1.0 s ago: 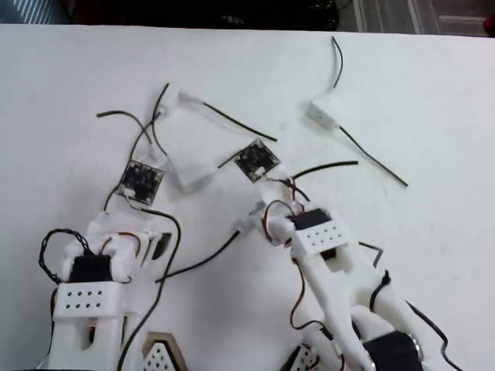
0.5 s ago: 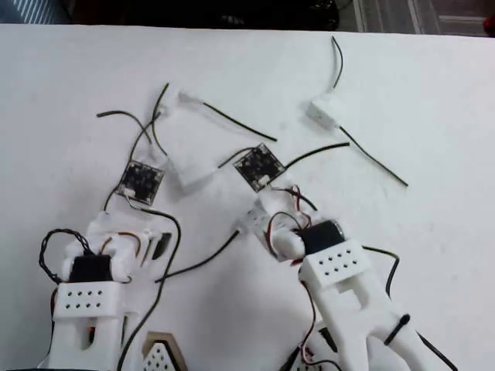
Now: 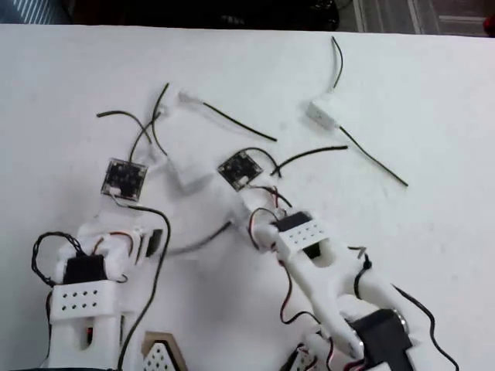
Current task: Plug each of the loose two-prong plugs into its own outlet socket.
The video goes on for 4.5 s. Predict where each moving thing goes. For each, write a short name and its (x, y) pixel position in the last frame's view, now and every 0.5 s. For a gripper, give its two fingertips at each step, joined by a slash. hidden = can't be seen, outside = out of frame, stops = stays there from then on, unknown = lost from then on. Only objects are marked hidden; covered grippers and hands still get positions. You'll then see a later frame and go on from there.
white outlet socket with black wire: (246, 207) (239, 182) stops
white plug with black wire: (270, 176) (251, 148) stops
left gripper: (159, 230)/(124, 224) (158, 228)/(121, 223) (155, 216)/(118, 214) (157, 217)/(120, 215) (160, 218)/(122, 216) (164, 221)/(125, 219) (170, 238)/(132, 233) (176, 254)/(139, 246) stops
right gripper: (241, 201)/(256, 203) (244, 195)/(258, 189) (265, 203)/(277, 199) (277, 206)/(287, 204) (289, 209)/(298, 209) (298, 215)/(307, 216) (300, 234)/(309, 234) (301, 252)/(311, 252) stops

